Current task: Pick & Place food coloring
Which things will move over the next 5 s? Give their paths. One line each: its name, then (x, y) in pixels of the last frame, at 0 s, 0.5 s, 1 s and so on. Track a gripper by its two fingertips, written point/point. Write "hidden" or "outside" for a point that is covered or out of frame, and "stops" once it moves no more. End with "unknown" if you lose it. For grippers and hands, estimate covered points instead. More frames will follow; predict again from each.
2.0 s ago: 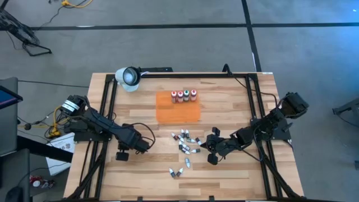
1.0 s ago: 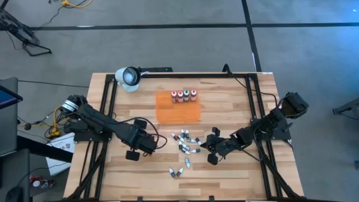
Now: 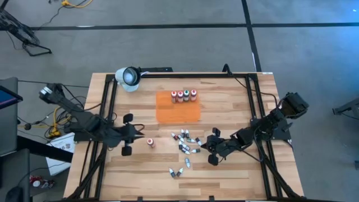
large red-capped food coloring bottle: (151, 143) (151, 143) (151, 143) (151, 143) (151, 143) (151, 143) (151, 143) (151, 143) (152, 142) (159, 130) (162, 104)
robot's left gripper: (144, 135)/(144, 136) (147, 132)/(147, 140) (147, 134)/(147, 143) (147, 134)/(147, 143) (147, 134)/(147, 143) (149, 136)/(149, 146) (152, 137)/(152, 147) (152, 139)/(152, 144) (152, 138)/(152, 143) (158, 130)/(159, 135) (161, 97)/(164, 102)

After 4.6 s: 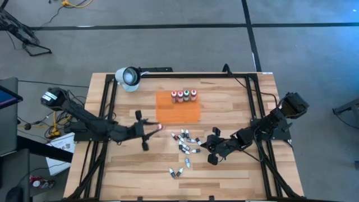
large red-capped food coloring bottle: (160, 127) (163, 99) (163, 95) stops
robot's left gripper: (160, 123)/(161, 128) (162, 95)/(164, 99) (163, 90)/(165, 93) (165, 90)/(168, 94) (166, 91)/(168, 94) (165, 90)/(168, 93) (165, 88)/(168, 92) (164, 91)/(166, 97) (151, 137)/(147, 143) stops

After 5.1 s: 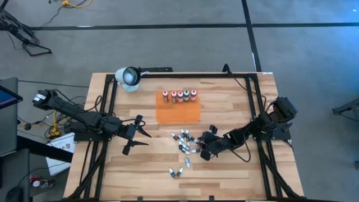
robot's right gripper: (196, 143)/(198, 139) (196, 142)/(197, 138) (193, 139)/(196, 134) (191, 140)/(194, 135) (192, 143)/(194, 137) (194, 142)/(195, 139) (190, 144)/(191, 141) (187, 139)/(188, 137) (181, 119)/(182, 116) (182, 109)/(184, 106) (184, 109)/(185, 106)

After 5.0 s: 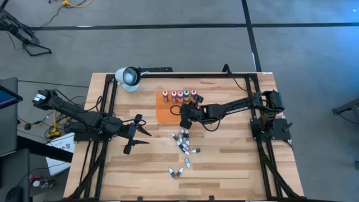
robot's left gripper: (152, 136)/(149, 143) (152, 135)/(150, 142) (152, 134)/(151, 141) (163, 140)/(161, 146) (176, 137)/(174, 143) (174, 133)/(173, 138) (174, 133)/(172, 139) (174, 133)/(173, 138) (174, 134)/(173, 140) (172, 135)/(171, 141) (172, 136)/(171, 142)
robot's right gripper: (184, 109)/(185, 106) (183, 111)/(185, 107) (184, 116)/(187, 109) (193, 141)/(194, 134) (199, 146)/(200, 140) stops

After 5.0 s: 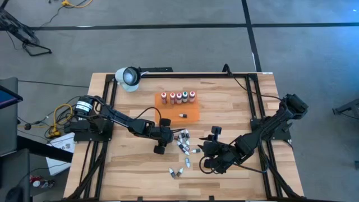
large red-capped food coloring bottle: (164, 98) (164, 98) (164, 98) (164, 98) (163, 98) (163, 100) (162, 99) (163, 96) (165, 91) (165, 88) (166, 87)
small dark dropper bottle: (183, 116) (182, 116) (182, 116) (182, 116) (182, 116) (181, 117) (180, 118) (180, 115) (180, 110) (181, 107) (182, 106)
orange cutting board: (177, 108) (176, 108) (176, 108) (176, 108) (176, 108) (175, 110) (174, 109) (173, 107) (174, 103) (176, 99) (176, 97)
large red-capped food coloring bottle: (172, 98) (172, 99) (172, 99) (172, 99) (172, 99) (171, 100) (171, 100) (171, 97) (172, 92) (174, 89) (174, 87)
large pink-capped food coloring bottle: (179, 98) (178, 99) (178, 99) (178, 99) (178, 99) (177, 100) (177, 100) (178, 98) (179, 94) (180, 89) (180, 88)
large green-capped food coloring bottle: (185, 97) (185, 98) (185, 98) (184, 98) (184, 98) (183, 99) (183, 99) (183, 97) (185, 93) (186, 89) (186, 87)
large crimson-capped food coloring bottle: (192, 97) (191, 98) (191, 98) (191, 98) (191, 98) (190, 99) (190, 99) (191, 98) (192, 94) (192, 90) (193, 88)
robot's left gripper: (172, 136)/(171, 142) (173, 135)/(172, 141) (173, 136)/(172, 140) (173, 135)/(172, 141) (173, 135)/(173, 142) (172, 135)/(172, 141) (168, 128)/(168, 134) (171, 122)/(171, 128) (173, 116)/(174, 122) (175, 111)/(177, 117) (177, 110)/(179, 115)

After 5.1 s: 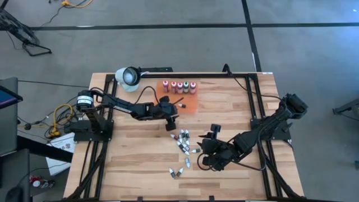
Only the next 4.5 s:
robot's left gripper: (178, 109)/(179, 115) (179, 108)/(180, 113) (182, 121)/(181, 127) (175, 133)/(173, 139) (174, 132)/(172, 138) (175, 135)/(173, 140) (173, 135)/(172, 141) (170, 133)/(169, 139) (170, 134)/(169, 138) (169, 133)/(168, 135)

